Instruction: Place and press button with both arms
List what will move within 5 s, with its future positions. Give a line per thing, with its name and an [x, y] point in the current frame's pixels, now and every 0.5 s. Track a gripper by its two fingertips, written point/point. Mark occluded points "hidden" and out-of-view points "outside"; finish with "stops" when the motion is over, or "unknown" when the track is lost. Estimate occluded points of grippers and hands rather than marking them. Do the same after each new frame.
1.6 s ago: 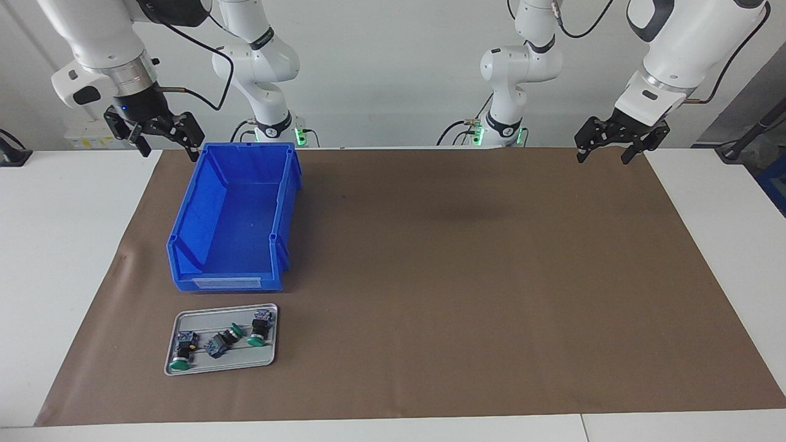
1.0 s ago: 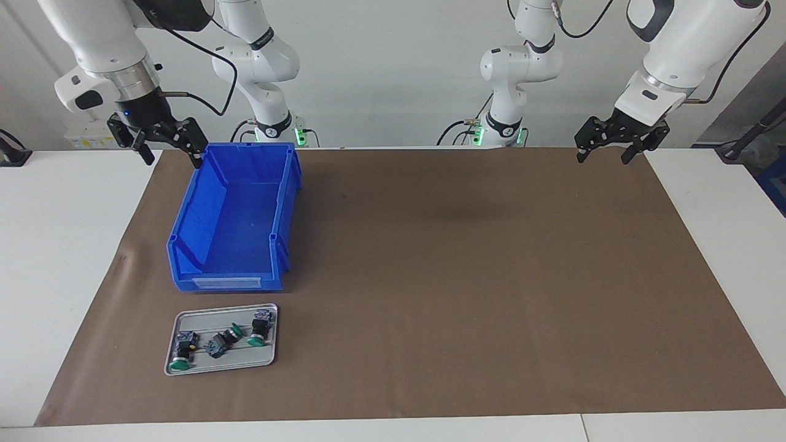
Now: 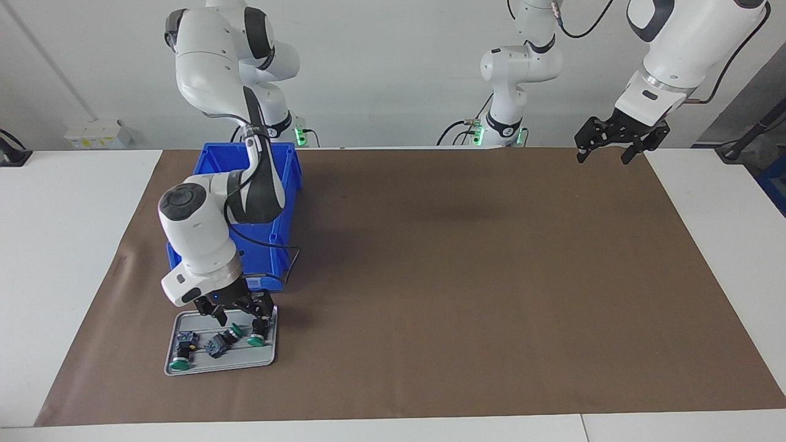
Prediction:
green-capped push button: [259, 328] [259, 328] [259, 328] [260, 329] [264, 322] [268, 315] [272, 309] [277, 302] [312, 291] [376, 275] [425, 260]
robot's right gripper: [227, 324]/[263, 324] [241, 322]/[275, 323] [246, 321]/[274, 322] [250, 325]/[266, 325] [239, 322]/[255, 325] [255, 290]/[268, 299] [276, 286]/[287, 297] [276, 286]/[287, 297] [304, 282]/[314, 294] [390, 264]/[395, 276] [436, 252]/[437, 265]

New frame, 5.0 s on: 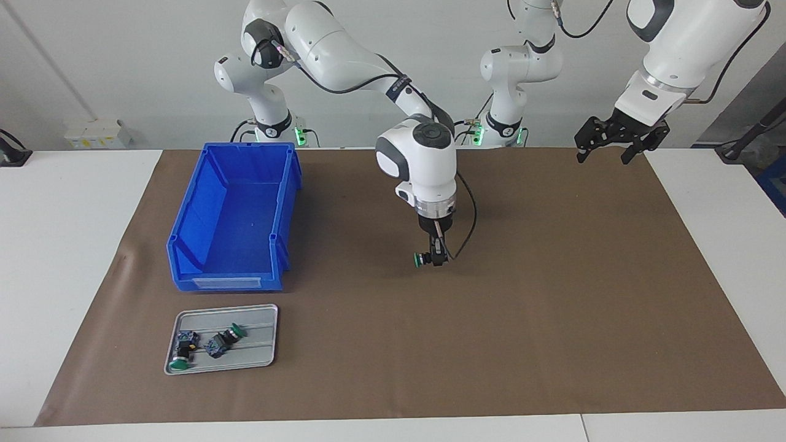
green-capped push button: [429, 259] [435, 258] [441, 256] [446, 255] [446, 255] [446, 255] [446, 255] [445, 258] [445, 263] [464, 266] [459, 261]
robot's left gripper: [583, 158]/[624, 159] [581, 159]/[623, 162] [571, 160]/[611, 178] [551, 168]/[578, 196] [501, 210]/[517, 234] [454, 231]/[464, 254] [433, 246]/[441, 268] [433, 249]/[440, 269] [437, 260]/[441, 272] [459, 265]/[467, 277] [451, 258]/[460, 271]
robot's right gripper: [438, 252]/[439, 264] [453, 247]/[453, 259] [453, 248]/[454, 259] [444, 237]/[456, 258] [350, 242]/[376, 262] [227, 231]/[265, 248] [162, 176]/[206, 186] [156, 166]/[201, 172] [157, 157]/[203, 161] [165, 153]/[210, 156] [172, 149]/[218, 151]

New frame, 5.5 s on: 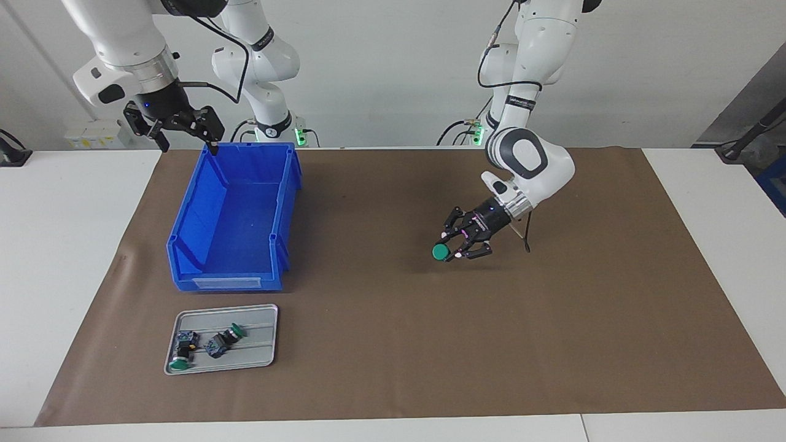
green-capped push button: [445, 252] [436, 243] [441, 239] stops
robot's left gripper: [439, 248]/[448, 260] [431, 238]/[440, 249] [437, 234]/[446, 244] [439, 223]/[459, 242] [433, 216]/[450, 234] [448, 218]/[462, 235] [485, 219]/[493, 230] [496, 215]/[496, 215] [515, 200]/[516, 200] [489, 197]/[489, 197] [458, 210]/[458, 210]

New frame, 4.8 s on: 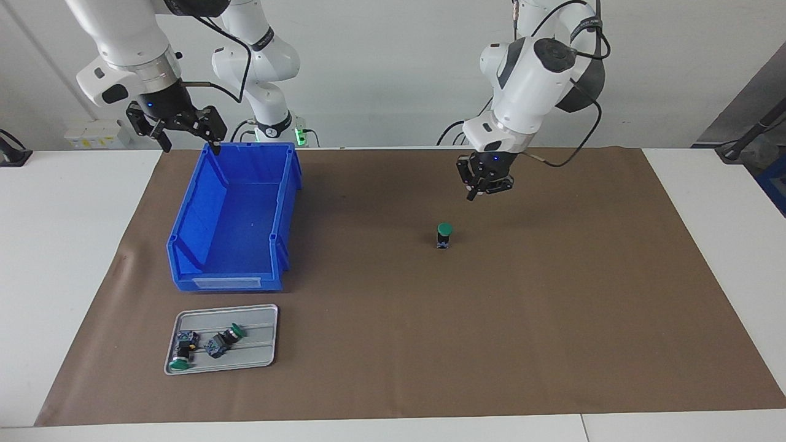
robot's left gripper: [467, 199]/[468, 200] [453, 221]/[453, 221] [445, 232]/[446, 233] [455, 222]/[457, 222] [492, 213]/[521, 219] [551, 203]/[590, 208] [585, 169]/[628, 173] [587, 151]/[629, 155] [591, 152]/[634, 156] [597, 152]/[640, 156] [600, 150]/[643, 154]
robot's right gripper: [170, 149]/[216, 151] [170, 149]/[216, 151] [170, 149]/[216, 151] [170, 149]/[216, 151] [170, 151]/[216, 154] [195, 159]/[242, 159] [347, 197]/[386, 200] [419, 221]/[453, 227] [427, 234]/[461, 239] [424, 235]/[456, 239] [431, 238]/[450, 240]

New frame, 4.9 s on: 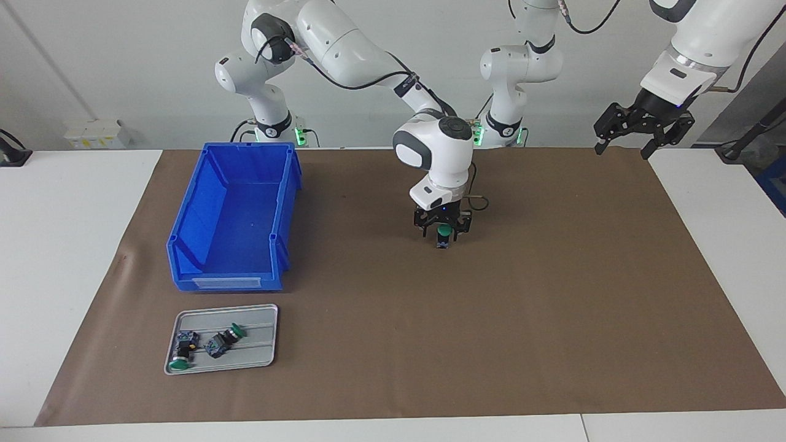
green-capped push button: [443, 236] [440, 235] [430, 236] [265, 232] [235, 239] [236, 245] stops
robot's right gripper: [428, 237]/[452, 240] [438, 238]/[450, 239] [410, 237]/[424, 238] [262, 231]/[278, 232] [216, 241]/[230, 241] [234, 248]/[246, 248] [222, 247]/[253, 248] [201, 241]/[239, 242] [156, 176]/[199, 180] [141, 159]/[185, 164] [145, 161]/[187, 166]

